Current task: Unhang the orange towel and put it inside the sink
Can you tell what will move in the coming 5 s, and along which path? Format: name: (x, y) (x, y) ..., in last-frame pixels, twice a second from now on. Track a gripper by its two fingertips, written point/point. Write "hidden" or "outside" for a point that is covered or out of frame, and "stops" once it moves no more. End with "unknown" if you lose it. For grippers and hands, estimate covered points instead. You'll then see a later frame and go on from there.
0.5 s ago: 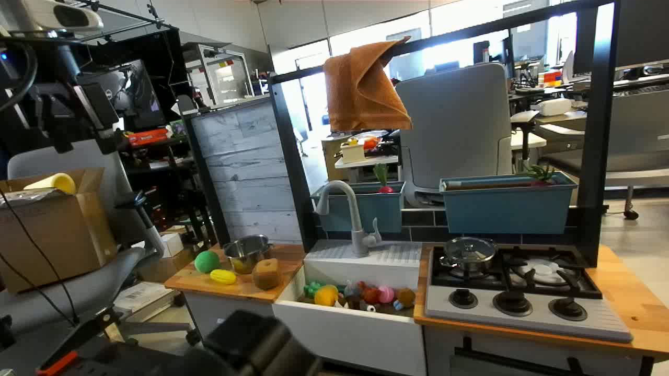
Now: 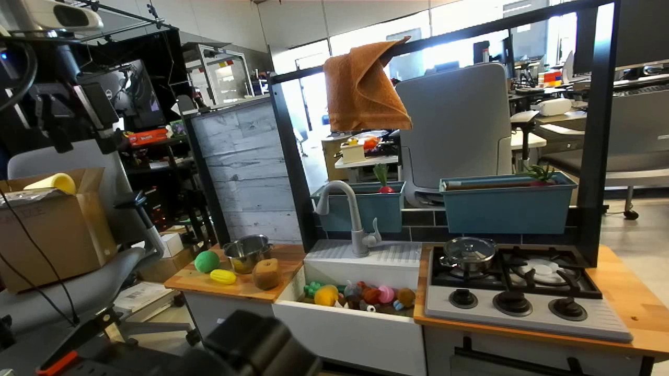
black robot gripper: (65, 150)/(111, 150) outside outside outside outside outside (296, 15)/(321, 14) (339, 29)/(364, 28) (354, 59)/(377, 66) (359, 52)/(374, 63) (363, 60)/(369, 67)

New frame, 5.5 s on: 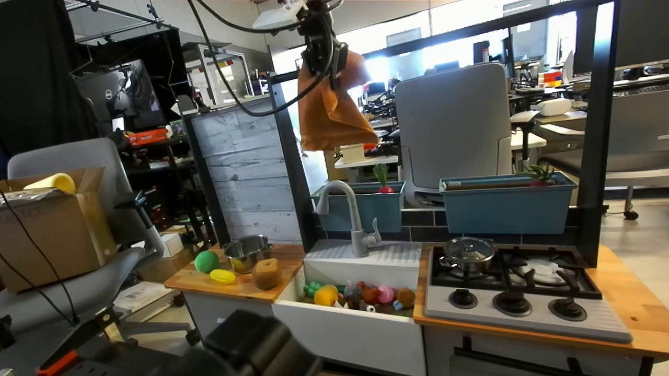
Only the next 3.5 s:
orange towel: (332, 107) (341, 187) (359, 210) (387, 226) (383, 238) (386, 246) (386, 252) (387, 260)
black robot gripper: (330, 84)/(336, 90) (333, 151)/(337, 155) (350, 175)/(354, 181) (376, 191)/(380, 195) (376, 208)/(380, 213) (380, 219)/(401, 223) (373, 223)/(410, 233) (364, 232)/(399, 241)

